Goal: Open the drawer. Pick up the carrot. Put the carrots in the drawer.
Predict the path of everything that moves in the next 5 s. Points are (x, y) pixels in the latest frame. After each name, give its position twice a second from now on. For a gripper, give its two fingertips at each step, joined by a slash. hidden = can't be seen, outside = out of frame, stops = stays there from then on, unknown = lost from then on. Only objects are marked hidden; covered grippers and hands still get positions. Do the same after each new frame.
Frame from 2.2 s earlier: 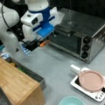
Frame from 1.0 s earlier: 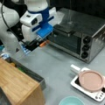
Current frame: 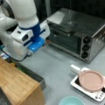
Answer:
gray drawer: (23, 76) (23, 76) (23, 76) (23, 76) (23, 76) (23, 76) (23, 76) (25, 74) (27, 73) (29, 71) (30, 69)
gripper: (31, 55)/(42, 46) (29, 62)/(39, 52) (26, 65)/(36, 55) (27, 68)/(37, 58) (25, 70)/(36, 61) (25, 71)/(36, 61) (27, 71)/(37, 62) (31, 69)/(40, 60) (35, 68)/(44, 60) (36, 66)/(45, 58) (35, 63)/(44, 55)

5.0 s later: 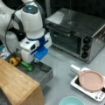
gray drawer: (30, 69) (30, 69) (30, 68) (31, 68) (31, 69) (31, 69) stops
gripper: (35, 63)/(44, 55) (36, 62)/(45, 54) (36, 62)/(45, 54) (39, 61)/(48, 53) (40, 62)/(49, 55) (41, 63)/(50, 55) (42, 63)/(51, 55) (43, 63)/(52, 55) (46, 63)/(55, 55) (49, 65)/(59, 57) (55, 73)/(66, 63)

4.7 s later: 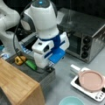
gripper: (51, 68)/(61, 59) (59, 75)/(70, 65) (60, 84)/(72, 73) (59, 98)/(70, 85) (59, 103)/(70, 91) outside/(71, 94) outside/(72, 96) outside/(72, 97) outside/(73, 99) outside/(74, 101) outside/(74, 102)

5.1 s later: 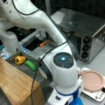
gripper: outside/(74, 102) outside/(76, 102) outside/(76, 102) outside outside outside outside outside outside outside outside

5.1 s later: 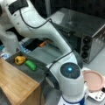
gripper: outside outside outside outside outside/(75, 102) (72, 101)/(76, 96) (73, 94)/(77, 88) (71, 89)/(74, 84) (65, 82)/(69, 77) (59, 77)/(63, 72) (55, 74)/(59, 69)

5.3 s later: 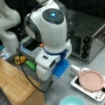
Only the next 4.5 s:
gripper: (54, 73)/(58, 68) (51, 73)/(56, 69) (49, 73)/(53, 68) (46, 70)/(50, 66) (42, 66)/(46, 62) (40, 67)/(44, 63) (37, 69)/(40, 64) (36, 69)/(39, 64) (37, 71)/(38, 66) (38, 71)/(37, 66)

